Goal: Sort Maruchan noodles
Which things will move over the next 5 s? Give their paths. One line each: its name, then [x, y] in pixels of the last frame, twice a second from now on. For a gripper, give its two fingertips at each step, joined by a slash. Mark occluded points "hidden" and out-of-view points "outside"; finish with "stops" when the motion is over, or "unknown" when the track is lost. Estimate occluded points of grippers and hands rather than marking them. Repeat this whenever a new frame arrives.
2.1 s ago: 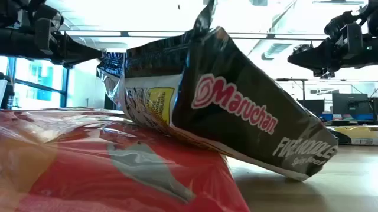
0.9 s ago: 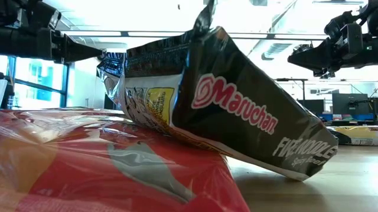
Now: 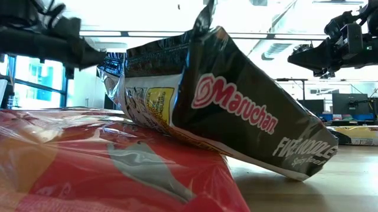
robot's left gripper: [112, 62]/[112, 62] [120, 75]/[121, 75] [112, 98]/[118, 96] [99, 116]/[111, 115] [106, 117]/[115, 116] [109, 116]/[112, 116] [115, 95]/[115, 95] [112, 96]/[116, 96] [103, 113]/[113, 112] [110, 118]/[117, 116] [118, 110]/[118, 110]

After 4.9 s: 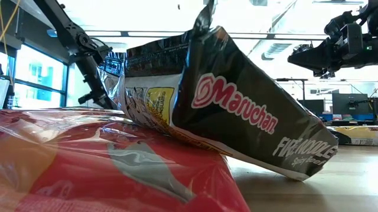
robot's left gripper: [116, 112]/[117, 112] [129, 89]/[129, 88] [146, 60]/[146, 60] [157, 74]/[157, 74] [153, 91]/[154, 90] [147, 98]/[150, 91] [152, 79]/[156, 66] [167, 104]/[165, 93] [173, 125]/[168, 116] [164, 133]/[157, 122] [160, 119]/[159, 116]

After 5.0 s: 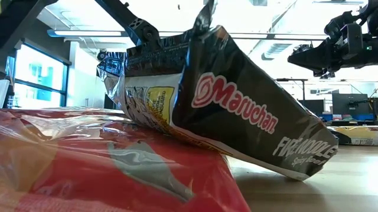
robot's left gripper: [160, 119]/[159, 116] [151, 117]/[149, 113] [159, 124]/[156, 112] [157, 134]/[154, 119] [153, 130]/[150, 121] [156, 104]/[156, 103] [174, 77]/[174, 76] [168, 74]/[168, 74] [164, 83]/[164, 83] [162, 98]/[162, 98] [161, 98]/[161, 98]

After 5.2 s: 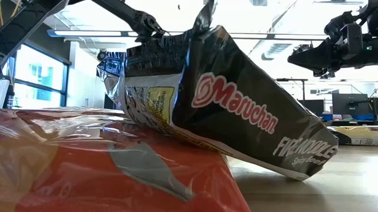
robot's left gripper: [162, 98]/[162, 98] [155, 97]/[162, 95] [156, 97]/[167, 95] [157, 107]/[168, 105] [160, 108]/[162, 107] [154, 93]/[155, 93] [167, 84]/[168, 83] [166, 84]/[167, 84] [160, 104]/[161, 104] [159, 103]/[160, 103] [149, 97]/[150, 97]
robot's right gripper: [288, 59]/[288, 60] [288, 59]/[288, 60] [288, 59]/[288, 60] [288, 59]/[288, 60] [288, 59]/[288, 60] [288, 59]/[288, 60] [288, 59]/[288, 60] [288, 59]/[288, 60] [287, 44]/[287, 45] [287, 50]/[287, 50] [287, 49]/[287, 50]

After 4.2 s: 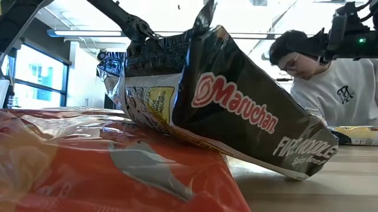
robot's left gripper: [156, 106]/[157, 106] [157, 99]/[158, 99] [146, 95]/[147, 95] [141, 86]/[142, 86] [134, 103]/[135, 104] [132, 104]/[136, 105] [133, 102]/[139, 105] [128, 98]/[133, 102] [125, 82]/[130, 86] [132, 85]/[135, 86] [158, 83]/[159, 83]

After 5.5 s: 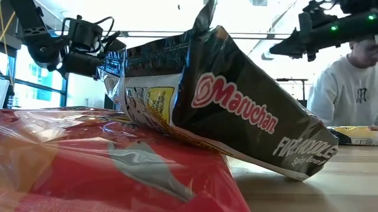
robot's right gripper: [268, 51]/[269, 51] [267, 68]/[273, 68] [262, 94]/[274, 90] [268, 118]/[280, 113] [277, 121]/[281, 118] [269, 113]/[269, 113] [244, 82]/[244, 82] [251, 99]/[255, 100] [213, 102]/[224, 101] [214, 122]/[222, 117] [214, 118]/[215, 117]

